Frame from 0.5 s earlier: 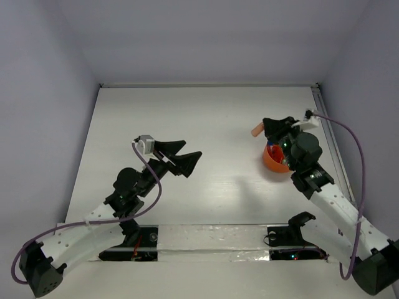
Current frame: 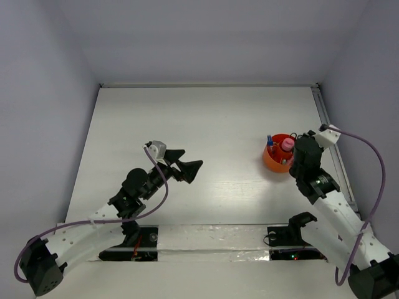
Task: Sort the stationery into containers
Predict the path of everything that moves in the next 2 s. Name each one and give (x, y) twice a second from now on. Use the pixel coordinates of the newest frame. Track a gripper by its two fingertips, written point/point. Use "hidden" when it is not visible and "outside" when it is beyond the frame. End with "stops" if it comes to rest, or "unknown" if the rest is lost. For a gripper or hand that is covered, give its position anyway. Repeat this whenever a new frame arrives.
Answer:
robot's left gripper: (184, 150)/(202, 160) (183, 150)/(200, 160) (183, 151)/(201, 160) (181, 148)/(200, 155) (145, 128)/(163, 140)
robot's right gripper: (306, 138)/(308, 139) (302, 148)/(304, 149) (296, 143)/(311, 154) (288, 126)/(308, 135) (304, 124)/(324, 123)

